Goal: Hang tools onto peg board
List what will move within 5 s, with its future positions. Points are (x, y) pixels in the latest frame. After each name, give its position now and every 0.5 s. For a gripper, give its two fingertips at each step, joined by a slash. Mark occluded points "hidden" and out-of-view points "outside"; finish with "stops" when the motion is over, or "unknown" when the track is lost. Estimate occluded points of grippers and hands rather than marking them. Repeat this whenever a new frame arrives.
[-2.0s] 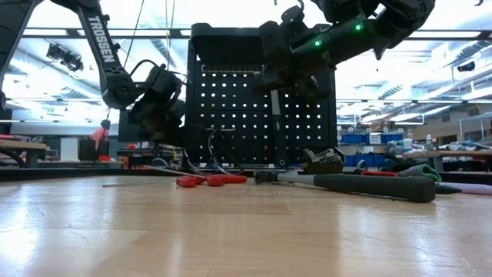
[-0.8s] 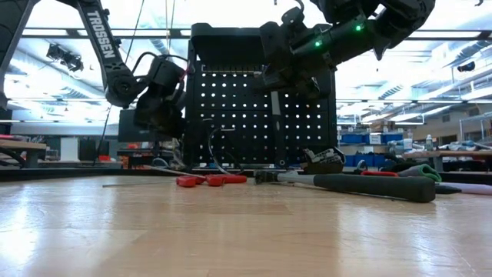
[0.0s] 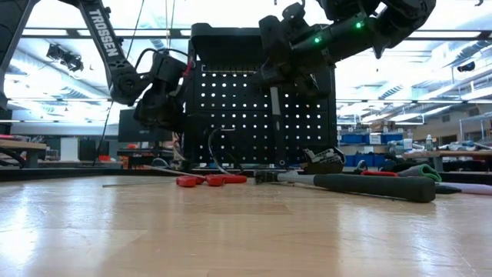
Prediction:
clear safety glasses: (187, 146) (182, 145) (178, 142) (164, 142) (156, 146) (151, 154) (130, 167) (134, 169) stops
metal peg hook: (205, 120) (204, 122) (201, 125) (159, 164) (67, 174) stops
robot's left gripper: (180, 128)/(180, 128) (175, 127)/(175, 127) (170, 118)/(171, 118) (163, 116)/(163, 116) (169, 120)/(169, 120) (163, 148)/(163, 148) (148, 156)/(148, 158) (195, 123)/(204, 124) (203, 144)/(218, 144) (206, 149)/(223, 150) (211, 154)/(219, 155)

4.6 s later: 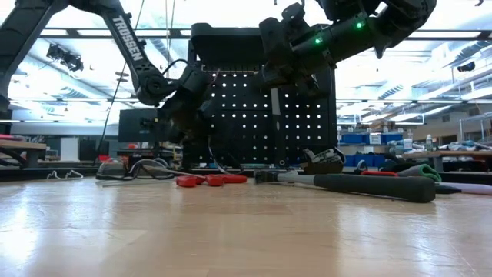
dark-framed safety glasses: (224, 152) (221, 152) (219, 150) (218, 145) (216, 141) (216, 138) (215, 137) (212, 131) (212, 123) stops
robot's left gripper: (208, 149)/(224, 151) (212, 153)/(216, 154) (207, 148)/(209, 149) (207, 136)/(208, 136) (203, 133)/(204, 133) (202, 131)/(203, 131) (198, 129)/(200, 129) (193, 125)/(195, 124) (193, 112)/(195, 112) (198, 115)/(201, 115) (192, 110)/(194, 110)

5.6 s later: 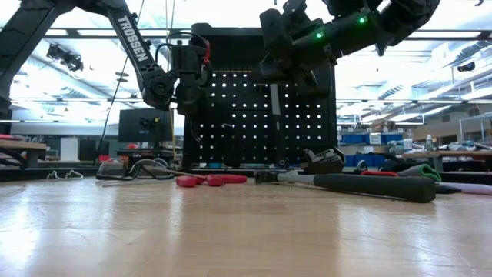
dark-framed safety glasses: (208, 125) (209, 124) (208, 124) (205, 122) (207, 122) (210, 124) (215, 125) (214, 125) (218, 123) (216, 120) (212, 118)
robot's left gripper: (195, 111)/(197, 112) (194, 110)/(196, 110) (194, 112)/(196, 112) (186, 110)/(188, 110) (190, 109)/(192, 109) (188, 113)/(190, 114) (196, 115)/(198, 115) (197, 112)/(201, 112) (207, 110)/(210, 110) (206, 102)/(209, 102) (204, 96)/(207, 98)

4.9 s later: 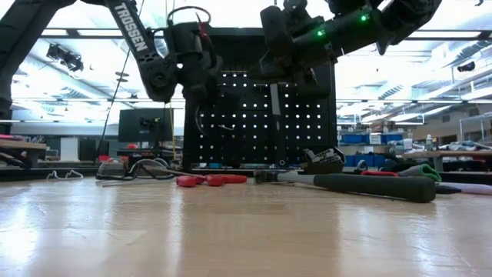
dark-framed safety glasses: (213, 118) (211, 119) (195, 132) (211, 135) (201, 148) (202, 154) (202, 161) (203, 168) stops
robot's left gripper: (204, 97)/(207, 99) (207, 102)/(210, 104) (199, 110)/(200, 112) (218, 111)/(220, 114) (207, 119)/(211, 127) (208, 100)/(223, 124) (206, 65)/(226, 81) (225, 87)/(235, 92) (225, 82)/(237, 87) (231, 85)/(246, 84) (249, 91)/(269, 88)
robot's right gripper: (248, 74)/(249, 75) (254, 75)/(255, 76) (256, 70)/(258, 71) (256, 69)/(257, 70) (256, 69)/(257, 70) (257, 71)/(258, 72) (285, 59)/(286, 59) (291, 82)/(293, 83) (273, 78)/(276, 80) (278, 77)/(281, 78) (334, 78)/(336, 78)

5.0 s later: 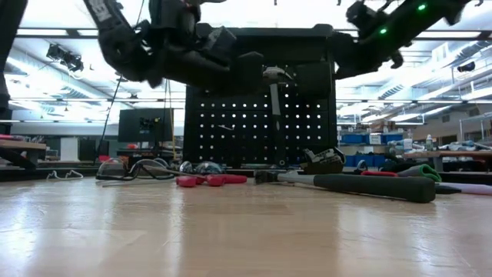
robot's left gripper: (249, 91)/(269, 88) (268, 82)/(290, 81) (258, 91)/(280, 87) (263, 99)/(284, 93) (288, 108)/(308, 102) (295, 105)/(313, 98) (269, 96)/(286, 93) (273, 102)/(292, 101) (271, 110)/(288, 109) (270, 115)/(286, 114) (266, 111)/(288, 110)
robot's right gripper: (334, 78)/(336, 78) (348, 89)/(350, 89) (362, 98)/(363, 98) (352, 102)/(352, 102) (347, 94)/(348, 95) (344, 89)/(345, 89) (342, 88)/(343, 88) (344, 95)/(345, 95) (344, 94)/(344, 94) (340, 90)/(340, 90) (340, 90)/(340, 90)

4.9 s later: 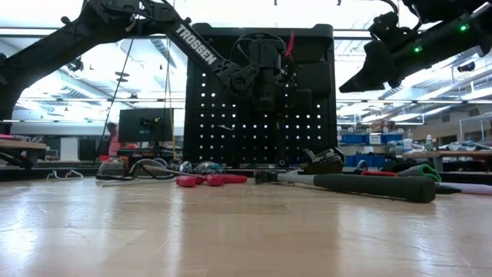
claw hammer: (277, 115) (277, 115) (277, 115) (277, 115) (277, 114) (277, 111) (277, 109) (276, 106) (275, 103) (275, 100) (276, 94)
robot's left gripper: (267, 111)/(288, 110) (267, 117)/(288, 114) (266, 118)/(286, 116) (269, 118)/(287, 115) (277, 117)/(282, 116) (277, 117)/(283, 116) (277, 109)/(283, 108) (277, 106)/(283, 106) (276, 104)/(282, 104) (272, 99)/(278, 99) (272, 95)/(278, 96)

